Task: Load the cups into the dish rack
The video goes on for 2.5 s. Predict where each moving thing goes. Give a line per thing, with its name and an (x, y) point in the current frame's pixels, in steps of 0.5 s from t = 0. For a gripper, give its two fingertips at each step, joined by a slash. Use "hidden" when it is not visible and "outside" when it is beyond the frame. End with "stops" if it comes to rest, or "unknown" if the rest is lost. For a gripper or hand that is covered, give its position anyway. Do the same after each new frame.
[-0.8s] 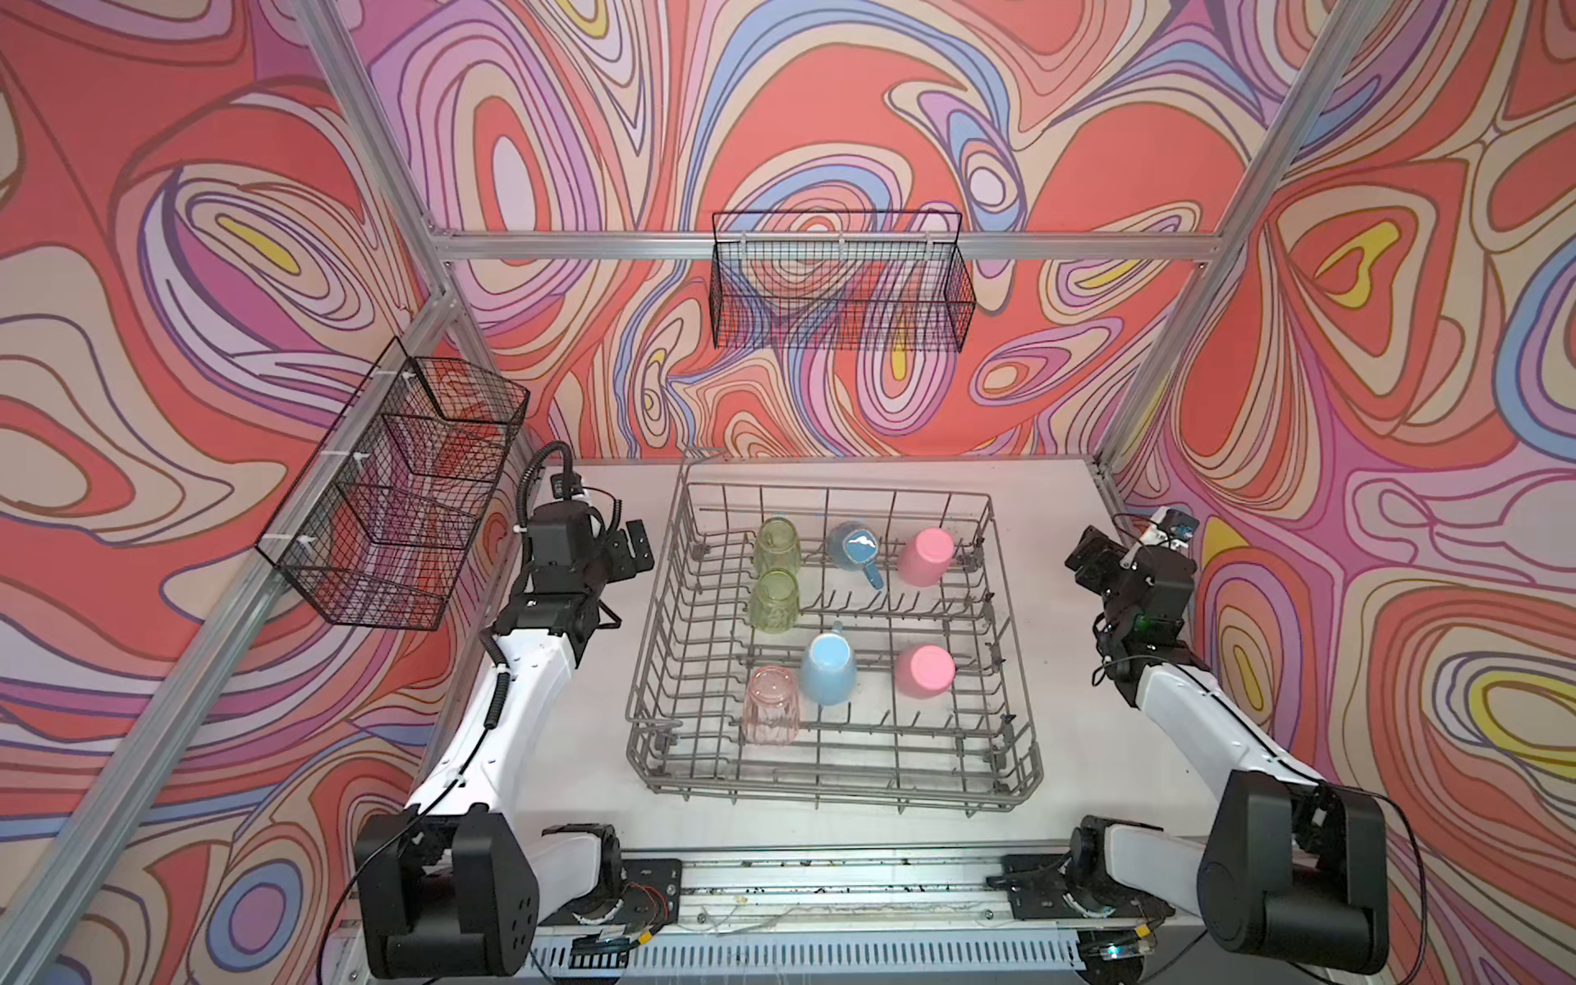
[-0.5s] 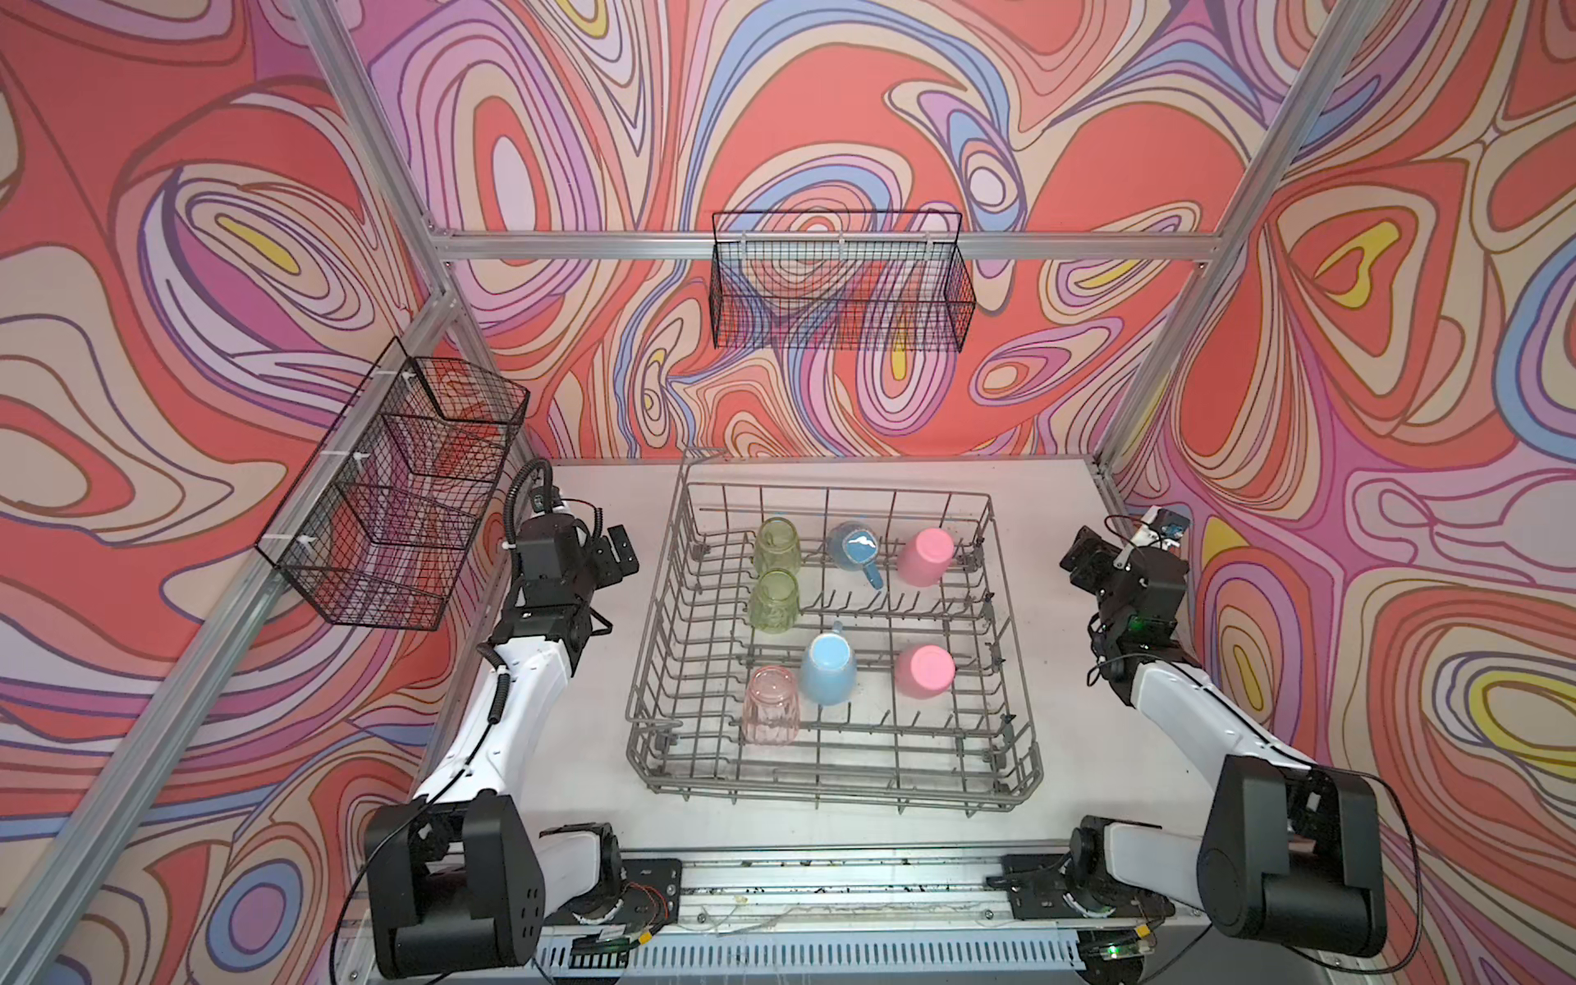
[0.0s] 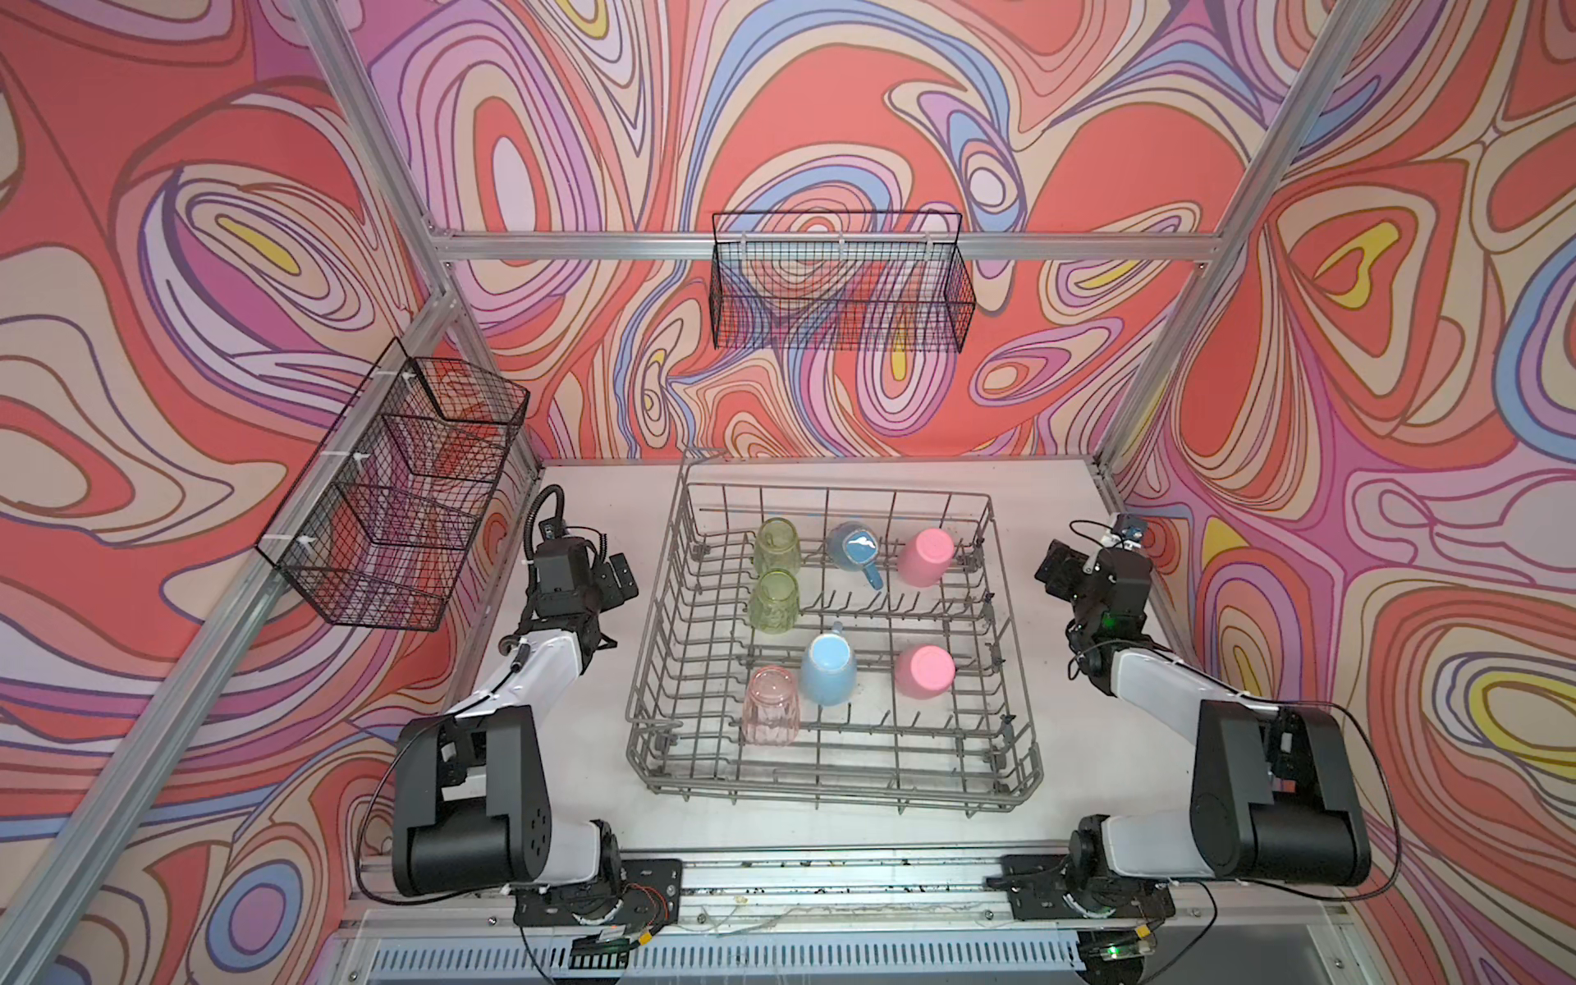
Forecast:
robot's left gripper: (556, 579)/(613, 558) (565, 581)/(621, 564) (582, 593)/(638, 581) (592, 603)/(651, 597) stops
robot's right gripper: (1053, 543)/(1104, 563) (1025, 557)/(1076, 571) (1006, 565)/(1058, 574) stops

